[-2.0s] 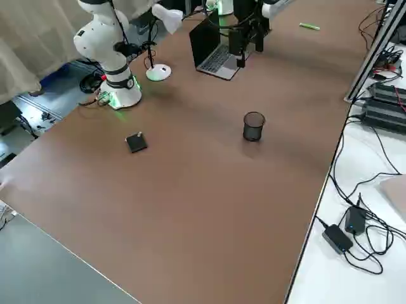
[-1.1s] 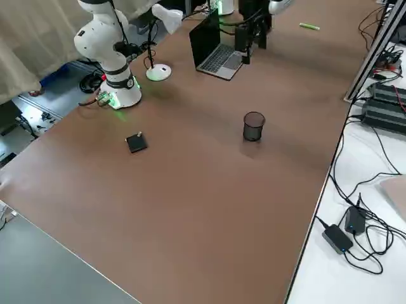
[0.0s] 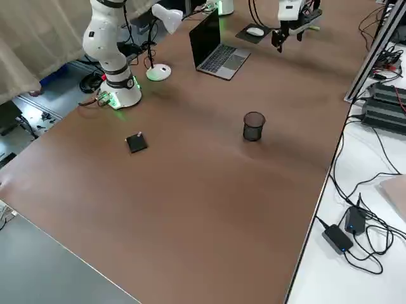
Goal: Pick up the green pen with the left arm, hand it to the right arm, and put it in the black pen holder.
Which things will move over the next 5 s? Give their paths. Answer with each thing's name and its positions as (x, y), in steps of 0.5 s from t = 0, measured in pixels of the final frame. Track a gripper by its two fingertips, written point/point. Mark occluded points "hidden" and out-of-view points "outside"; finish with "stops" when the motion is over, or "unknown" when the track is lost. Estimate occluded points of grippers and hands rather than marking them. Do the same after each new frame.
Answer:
green pen: (310, 27) (310, 27) (310, 27) (311, 26) (316, 22) (322, 18) (319, 21) (314, 24) (305, 27) (289, 29) (288, 21)
robot's left gripper: (312, 17)/(313, 12) (307, 25)/(307, 19) (304, 26)/(305, 21) (303, 26)/(303, 23) (303, 26)/(303, 25) (311, 20)/(312, 19) (314, 18)/(315, 17) (307, 22)/(310, 21) (298, 27)/(301, 26) (286, 29)/(290, 28) (282, 23)/(285, 23)
robot's right gripper: (280, 51)/(298, 41) (281, 44)/(300, 34) (280, 42)/(300, 33) (279, 40)/(299, 31) (279, 40)/(299, 32) (279, 40)/(300, 32) (279, 40)/(299, 32) (279, 37)/(300, 29) (286, 32)/(306, 23) (289, 27)/(308, 18) (288, 28)/(308, 20)

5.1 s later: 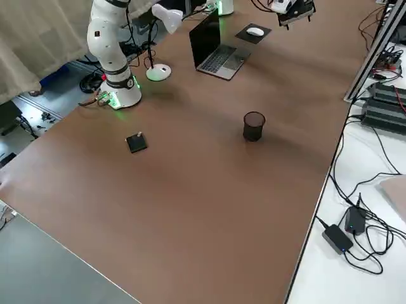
green pen: (287, 19) hidden hidden hidden (285, 20) (284, 21) (283, 23) (283, 30) (282, 38) (281, 48) (278, 72)
robot's left gripper: (282, 22)/(285, 22) (281, 17)/(284, 17) (281, 16)/(284, 16) (280, 16)/(284, 15) (281, 13)/(285, 13) (281, 13)/(285, 12) (280, 13)/(283, 13) (278, 13)/(284, 12) (275, 8)/(293, 6) outside outside
robot's right gripper: (288, 29)/(308, 20) (285, 33)/(305, 26) (289, 36)/(308, 28) (278, 35)/(297, 28) (274, 30)/(292, 24) (274, 29)/(290, 25) (281, 27)/(285, 26) (282, 26)/(286, 25) (289, 34)/(292, 31) (293, 56)/(294, 53) (295, 75)/(294, 72)

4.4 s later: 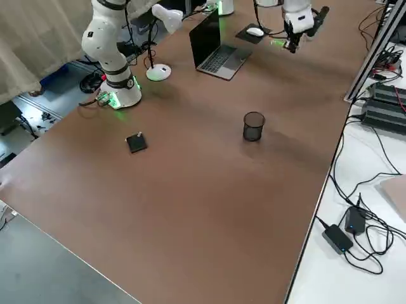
green pen: (281, 44) (279, 67) (276, 91) (272, 107) (267, 113) (261, 118) (258, 122) stops
robot's right gripper: (293, 52)/(294, 49) (294, 72)/(294, 68) (295, 91)/(293, 88) (284, 100)/(282, 96) (277, 104)/(274, 100) (274, 109)/(272, 106) (278, 114)/(271, 103) (289, 103)/(283, 84) (277, 62)/(278, 42) (250, 56)/(258, 42) (246, 56)/(255, 42)

